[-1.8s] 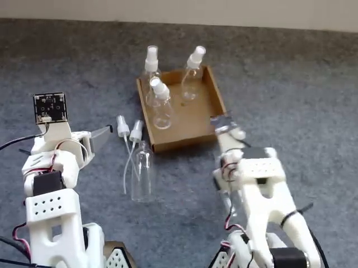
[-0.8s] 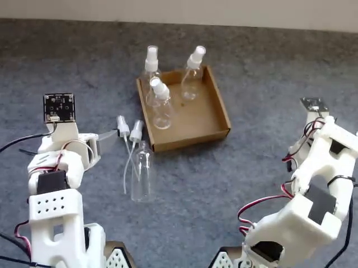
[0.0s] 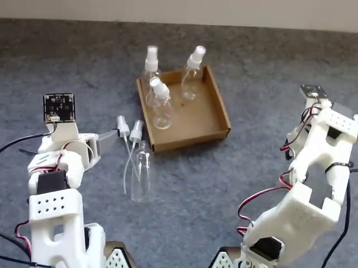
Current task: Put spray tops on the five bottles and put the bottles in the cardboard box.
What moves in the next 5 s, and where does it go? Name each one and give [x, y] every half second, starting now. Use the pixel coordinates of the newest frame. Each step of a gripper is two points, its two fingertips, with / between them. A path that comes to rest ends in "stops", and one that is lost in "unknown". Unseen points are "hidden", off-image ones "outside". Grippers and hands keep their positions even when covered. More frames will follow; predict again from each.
clear plastic bottle: hidden hidden hidden hidden hidden [223, 162] [218, 157] [186, 142] [171, 144] [176, 150] [177, 149]
white spray top with tube: [126, 141] [126, 141] [126, 141] [126, 141] [126, 141] [122, 142] [105, 122] [78, 95] [121, 80] [164, 74] [167, 77]
left gripper: [70, 132]/[119, 132] [70, 132]/[119, 132] [73, 131]/[105, 128] [95, 125]/[123, 124] [106, 123]/[131, 122] [112, 123]/[127, 122] [97, 103]/[108, 103] [63, 68]/[80, 66] [108, 51]/[129, 53] [157, 47]/[178, 52] [161, 51]/[181, 56]
right gripper: [294, 151]/[313, 156] [295, 161]/[315, 166] [292, 137]/[312, 141] [255, 158]/[277, 155] [238, 168]/[259, 161] [220, 170]/[240, 158] [206, 160]/[227, 146] [168, 141]/[194, 123] [148, 139]/[176, 124] [151, 145]/[179, 131] [155, 146]/[181, 130]

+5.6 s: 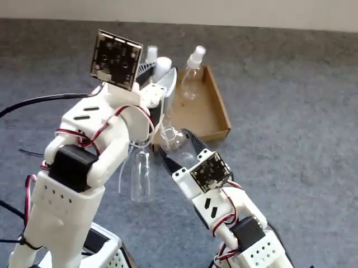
clear plastic bottle: [178, 149] [178, 151] [179, 152] [180, 152] [180, 153] [186, 146] [180, 124] [151, 116] [144, 133] [186, 112] [208, 99]
white spray top with tube: [163, 87] [169, 112] [173, 133] [173, 133] [173, 134] [180, 127] [174, 100] [143, 89] [135, 112] [185, 91] [212, 79]
left gripper: [156, 63]/[175, 68] [161, 96]/[179, 100] [162, 120]/[183, 128] [142, 106]/[177, 118] [132, 98]/[169, 107] [106, 105]/[146, 113] [86, 121]/[130, 133] [121, 139]/[154, 156] [123, 136]/[154, 157] [118, 136]/[152, 151] [111, 138]/[149, 148]
right gripper: [158, 146]/[183, 130] [159, 148]/[183, 131] [159, 148]/[183, 132] [159, 146]/[184, 130] [159, 146]/[184, 130] [165, 139]/[192, 124] [160, 119]/[190, 103] [131, 115]/[158, 95] [123, 131]/[147, 114] [167, 109]/[197, 96] [193, 93]/[223, 85]

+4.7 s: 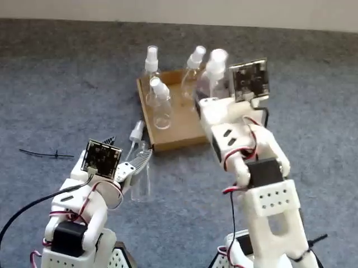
clear plastic bottle: [212, 95] [205, 101] [199, 107] [197, 105] [197, 104] [198, 103] [199, 105] [200, 105] [200, 105] [199, 107] [198, 109]
white spray top with tube: [215, 73] [209, 82] [202, 92] [200, 91] [200, 90] [202, 89] [203, 91] [205, 91] [204, 91] [202, 92] [200, 93]
left gripper: [115, 137]/[152, 149] [109, 139]/[147, 148] [104, 141]/[143, 147] [104, 141]/[143, 148] [105, 141]/[143, 148] [105, 141]/[143, 148] [105, 141]/[143, 148] [105, 141]/[143, 148] [99, 140]/[139, 146] [70, 138]/[113, 137] [40, 135]/[88, 129]
right gripper: [196, 92]/[228, 82] [191, 94]/[220, 87] [186, 95]/[213, 92] [184, 95]/[211, 92] [184, 95]/[211, 92] [186, 94]/[212, 92] [188, 97]/[213, 94] [190, 98]/[214, 95] [185, 104]/[210, 100] [164, 134]/[189, 123] [142, 164]/[168, 147]

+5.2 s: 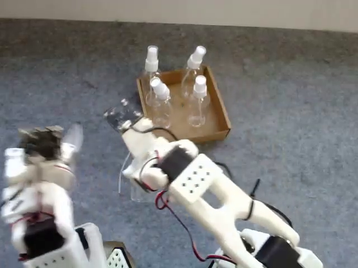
clear plastic bottle: [143, 173] [143, 173] [143, 172] [143, 170] [262, 154] [284, 160] stops
white spray top with tube: [130, 148] [130, 148] [129, 148] [129, 148] [129, 148] [129, 148] [129, 148] [129, 148] [128, 148] [121, 150] [100, 162]
left gripper: [28, 134]/[78, 126] [8, 108]/[46, 102] [1, 100]/[38, 96] [3, 105]/[45, 100] [89, 116]/[124, 122] [113, 126]/[138, 142] [116, 120]/[144, 127] [126, 123]/[148, 131] [128, 127]/[145, 137] [122, 132]/[135, 142] [99, 142]/[114, 151]
right gripper: [133, 176]/[159, 156] [132, 179]/[156, 166] [134, 179]/[155, 167] [139, 178]/[157, 162] [257, 165]/[276, 156] [279, 171]/[297, 162] stops

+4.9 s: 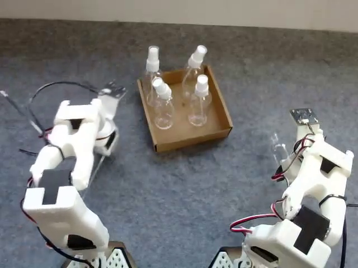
clear plastic bottle: [284, 159] [284, 159] [284, 159] [285, 158] hidden hidden hidden hidden [231, 138] [187, 155] [185, 157]
white spray top with tube: [101, 159] [99, 172] [96, 164] [93, 156] [99, 155] [107, 163] [111, 166] [111, 164] [105, 133] [118, 96] [161, 90]
left gripper: [101, 141]/[113, 149] [91, 146]/[116, 160] [91, 142]/[110, 151] [92, 138]/[104, 142] [97, 135]/[108, 138] [106, 140]/[117, 143] [109, 142]/[121, 145] [109, 140]/[120, 143] [98, 107]/[117, 109] [108, 71]/[135, 76] [152, 64]/[181, 71]
right gripper: [279, 170]/[297, 161] [279, 170]/[297, 161] [279, 169]/[297, 161] [279, 169]/[297, 161] [277, 164]/[296, 160] [275, 159]/[294, 159] [275, 161]/[295, 164] [278, 132]/[301, 134] [217, 139]/[243, 130] [171, 158]/[197, 144] [167, 156]/[194, 143]

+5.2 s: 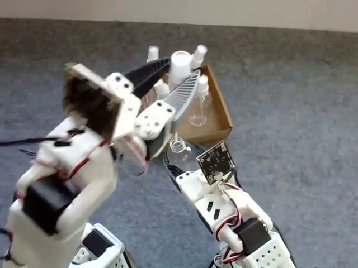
clear plastic bottle: [184, 159] [186, 156] [195, 149] [197, 148] [198, 148] [200, 149] [207, 108] [207, 112] [205, 128] [197, 120] [196, 120]
white spray top with tube: [178, 88] [192, 107] [192, 128] [194, 128] [196, 128] [198, 131] [216, 81] [217, 85] [213, 102] [204, 99] [203, 101]
left gripper: [170, 61]/[200, 69] [186, 84]/[210, 90] [183, 115]/[203, 121] [170, 99]/[199, 116] [161, 92]/[195, 112] [154, 89]/[191, 110] [152, 132]/[184, 159] [150, 133]/[185, 162] [148, 125]/[187, 154] [84, 134]/[120, 141] [71, 151]/[110, 149]
right gripper: [165, 156]/[193, 142] [168, 157]/[194, 143] [179, 148]/[205, 134] [180, 146]/[208, 132] [181, 144]/[209, 132] [182, 141]/[210, 131] [190, 94]/[224, 91] [191, 98]/[225, 95] [190, 113]/[224, 109] [185, 107]/[215, 106] [183, 105]/[213, 105]

